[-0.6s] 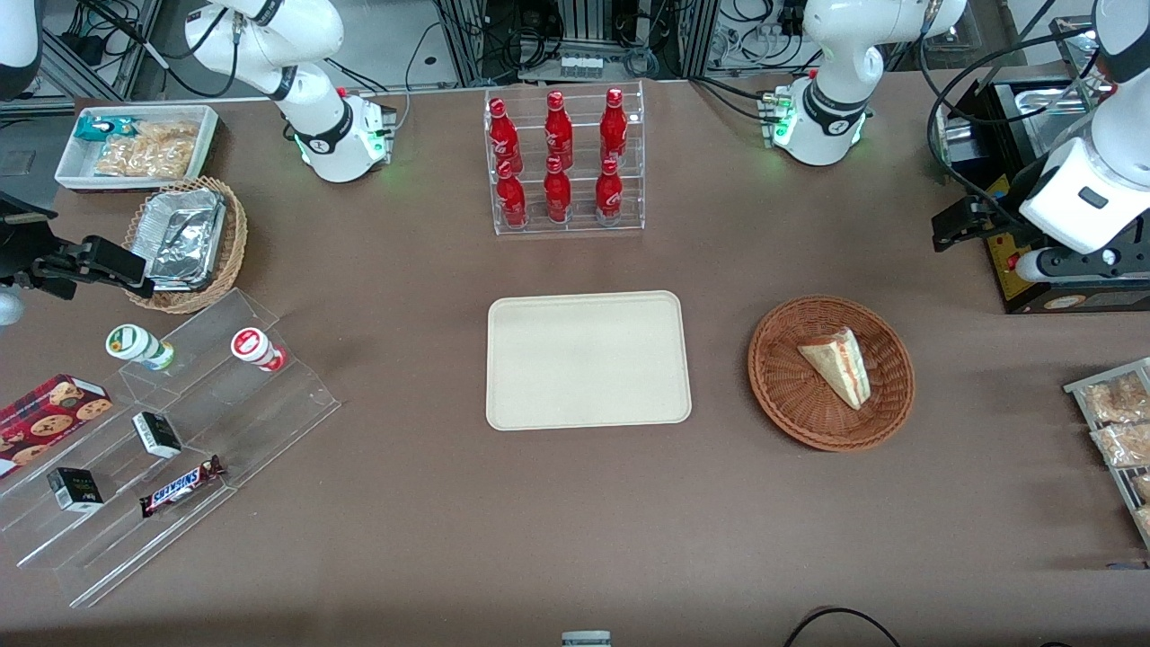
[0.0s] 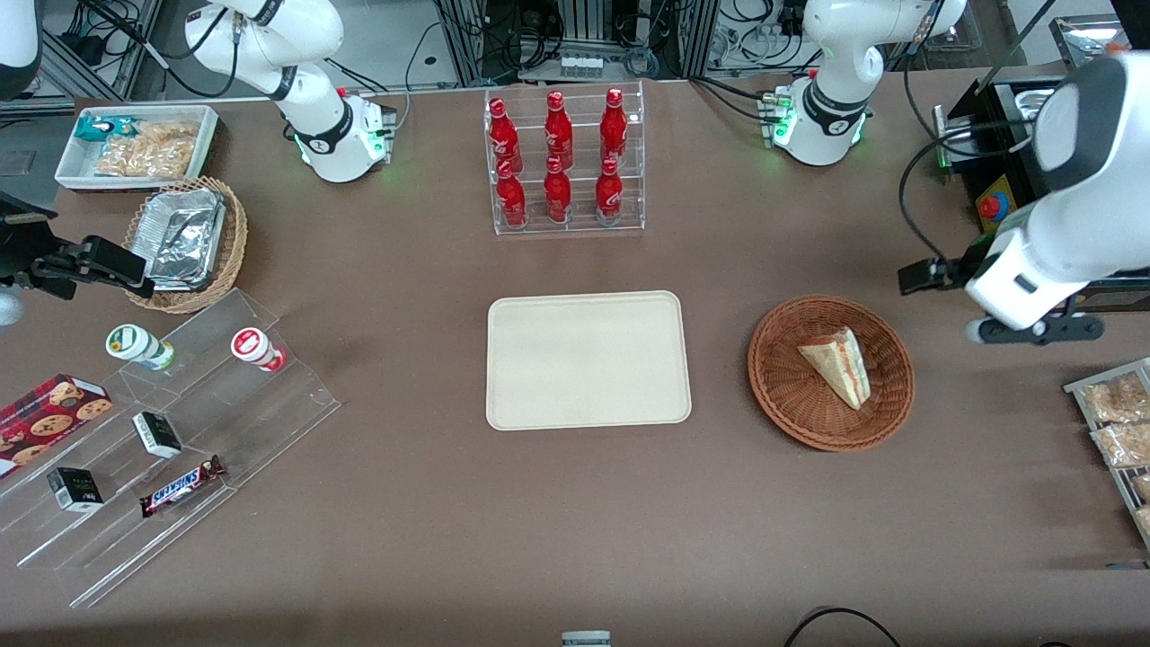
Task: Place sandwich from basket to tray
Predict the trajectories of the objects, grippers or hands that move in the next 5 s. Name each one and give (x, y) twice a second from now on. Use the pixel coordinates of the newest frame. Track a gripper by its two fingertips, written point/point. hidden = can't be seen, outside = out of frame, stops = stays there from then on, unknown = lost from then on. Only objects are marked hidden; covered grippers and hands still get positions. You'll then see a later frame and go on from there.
wrapped triangular sandwich: (837, 365) (837, 365) (837, 365) (837, 365) (839, 368) (841, 371) (797, 376) (696, 374) (608, 364) (589, 358) (589, 358)
gripper: (907, 286)/(973, 283) (861, 332)/(917, 329) (840, 350)/(886, 335) (840, 360)/(873, 328) (824, 360)/(855, 328) (828, 355)/(842, 343) (802, 348)/(809, 345) (688, 342)/(696, 341) (597, 332)/(605, 332) (587, 333)/(595, 332) (564, 339)/(606, 332)

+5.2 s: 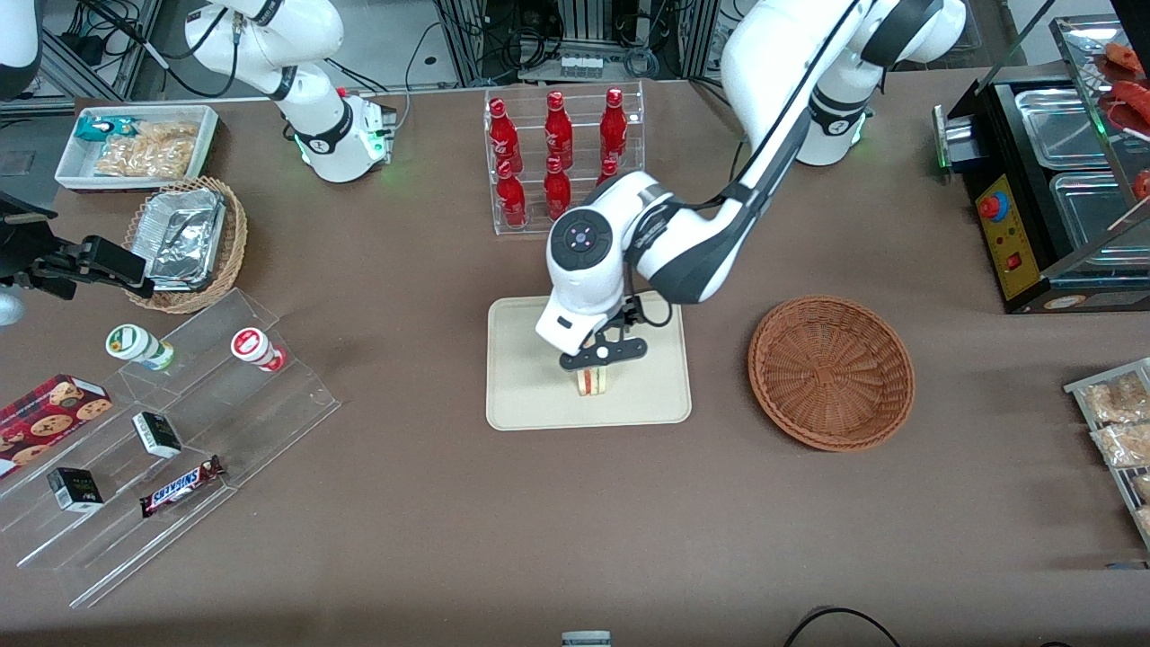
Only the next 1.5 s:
gripper: (574, 339)/(625, 328) (650, 370)/(703, 350) (748, 352)/(805, 336) (865, 283)/(931, 276)

